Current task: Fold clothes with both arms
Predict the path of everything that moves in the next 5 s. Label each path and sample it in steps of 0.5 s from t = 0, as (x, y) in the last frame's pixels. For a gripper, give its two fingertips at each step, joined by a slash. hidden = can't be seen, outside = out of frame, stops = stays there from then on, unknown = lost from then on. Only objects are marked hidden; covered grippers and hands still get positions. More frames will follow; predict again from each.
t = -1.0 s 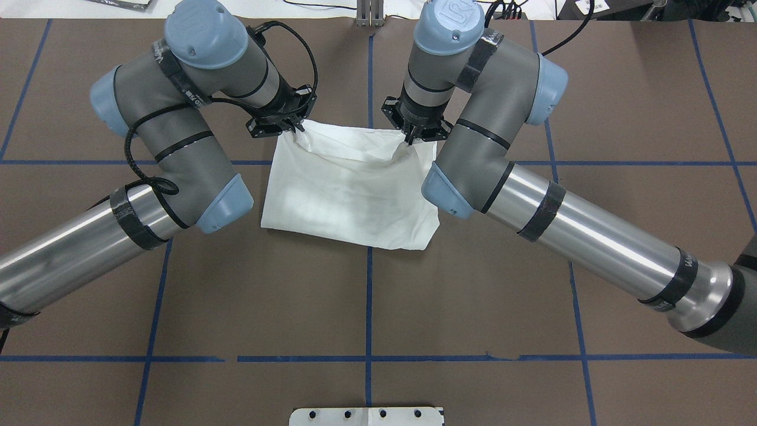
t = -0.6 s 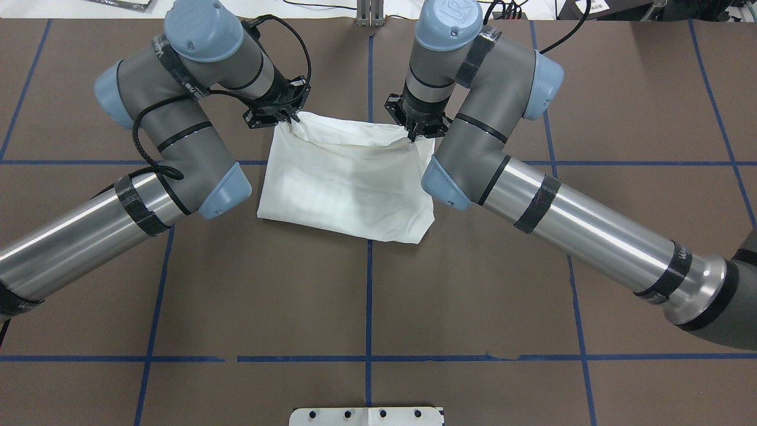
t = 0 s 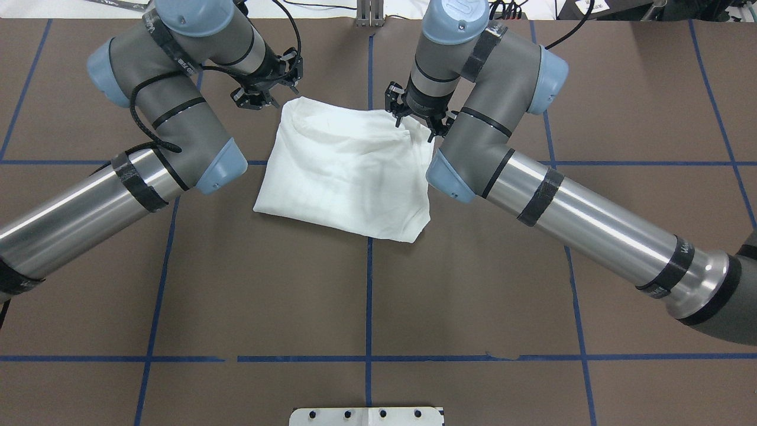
robot's left gripper: (277, 102)/(292, 91) (236, 93)/(272, 69) (170, 99)/(213, 87) (35, 96)/(84, 100) outside outside outside outside outside stops
robot's right gripper: (400, 125)/(429, 138) (386, 113)/(427, 130) (456, 84)/(498, 90) (617, 76)/(657, 71) (737, 133)/outside outside outside outside outside outside outside

